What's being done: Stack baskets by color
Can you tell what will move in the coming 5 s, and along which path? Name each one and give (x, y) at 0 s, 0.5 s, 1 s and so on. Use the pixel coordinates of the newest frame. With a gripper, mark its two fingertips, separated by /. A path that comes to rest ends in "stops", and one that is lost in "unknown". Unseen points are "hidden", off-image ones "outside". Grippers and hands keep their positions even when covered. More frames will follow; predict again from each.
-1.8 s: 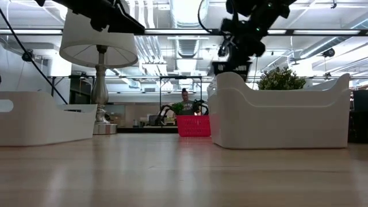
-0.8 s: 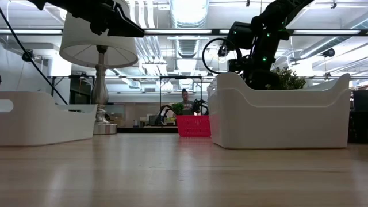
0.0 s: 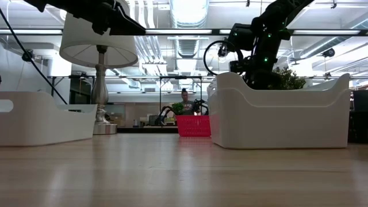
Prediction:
robot's left gripper: (145, 30)/(145, 33) (145, 30)/(145, 33) (145, 30)/(145, 33) (149, 23)/(149, 22) (171, 30)/(173, 28) (172, 46)/(175, 39) (151, 57)/(158, 44) outside outside outside outside
robot's right gripper: (249, 107)/(249, 106) (244, 97)/(242, 97) (235, 99)/(235, 99) (229, 79)/(229, 79) (229, 56)/(229, 56) (231, 50)/(231, 50) stops

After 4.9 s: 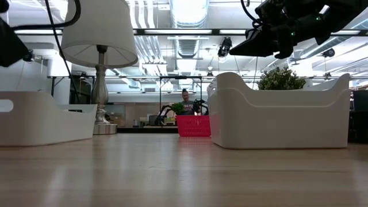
red plastic basket: hidden hidden hidden (7, 33) (66, 34) (165, 36) (192, 60) (198, 86) (194, 93) (194, 96) (194, 97)
robot's left gripper: outside outside outside outside outside (179, 32)/(179, 32) (191, 62)/(191, 62) (199, 86)/(199, 86) (196, 91)/(196, 91) (197, 95)/(197, 95) (198, 96)/(198, 96)
robot's right gripper: (231, 51)/(231, 51) (231, 51)/(231, 51) (231, 51)/(231, 51) (240, 45)/(240, 45) (247, 37)/(247, 37) (250, 45)/(250, 45) (257, 45)/(257, 45) (260, 46)/(260, 46) stops

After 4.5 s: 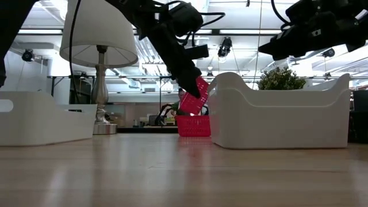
red plastic basket: (194, 96) (194, 97) (191, 120) (191, 123) stops
white plastic basket: (40, 118) (40, 118) (40, 118) (40, 118) (40, 118) (40, 118) (40, 118) (40, 118) (40, 118) (44, 118) (48, 104)
robot's left gripper: (198, 95)/(198, 95) (198, 96)/(198, 96) (197, 95)/(199, 97) (193, 79)/(195, 82) (189, 58)/(191, 58) (173, 58)/(175, 57) (104, 93)/(114, 90) (81, 105)/(95, 103) (67, 125)/(79, 127) (66, 131)/(70, 131) (62, 119)/(62, 119)
robot's right gripper: (260, 48)/(260, 48) (260, 47)/(260, 47) (260, 47)/(260, 47) (257, 50)/(257, 50) (238, 42)/(238, 42) (242, 53)/(242, 53) (244, 53)/(244, 53) (245, 54)/(245, 54) (246, 55)/(246, 55) (251, 65)/(251, 65) (254, 66)/(254, 66)

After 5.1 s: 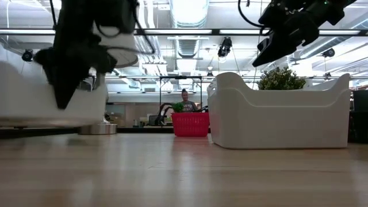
white plastic basket: (49, 98) (102, 57) (146, 33) (189, 23) (219, 29) (232, 33) (224, 34) (216, 32) (221, 29) (222, 30) (225, 30)
nested pair of white baskets: (279, 114) (279, 114) (279, 114) (279, 114) (279, 114) (279, 114) (273, 114) (268, 114) stops
robot's left gripper: (61, 108)/(61, 108) (122, 49)/(122, 49) (162, 17)/(162, 17) outside outside outside (230, 14)/(230, 14) (225, 2)/(225, 2) (223, 4)/(223, 4) (223, 4)/(223, 4) outside
robot's right gripper: (255, 63)/(255, 63) (261, 52)/(261, 52) (269, 44)/(269, 44) (270, 47)/(270, 47) (269, 46)/(269, 46) (272, 39)/(272, 39) (272, 19)/(270, 23) outside/(251, 6) outside outside outside

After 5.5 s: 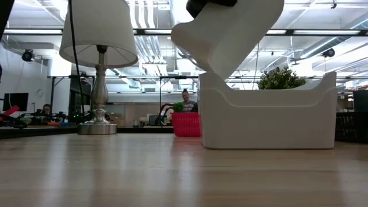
white plastic basket: (228, 30) (231, 35) (238, 56) (257, 79) (259, 86) (260, 93) (260, 95) (260, 95) (260, 95) (257, 95) (256, 95)
nested pair of white baskets: (268, 114) (268, 113) (265, 112) (261, 114) (261, 114) (261, 114) (261, 114) (261, 114) (260, 114) (258, 114) (256, 114)
robot's left gripper: (232, 1)/(232, 1) outside (238, 28)/(238, 28) (237, 34)/(238, 28) (226, 24)/(223, 17) (201, 4)/outside outside (164, 2)/(162, 0) (163, 4)/(161, 2) stops
robot's right gripper: outside outside outside outside outside (276, 27)/(272, 37) (291, 63)/(294, 68) outside/(366, 86) outside outside/(362, 118) (366, 118)/(366, 118)

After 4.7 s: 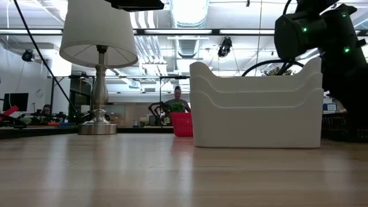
black plastic basket: (352, 127) (352, 119) (321, 76) hidden hidden hidden hidden hidden hidden hidden hidden
robot's left gripper: (163, 6)/(160, 4) (163, 6)/(160, 4) (162, 7)/(160, 5) (162, 8)/(159, 6) (159, 16)/(156, 14) stops
robot's right gripper: outside/(364, 121) (363, 106)/(363, 106) (309, 70)/(309, 70) (271, 57)/(271, 57) (252, 77)/(252, 77) (247, 94)/(247, 94) (246, 101)/(246, 101) (243, 102)/(242, 101) stops

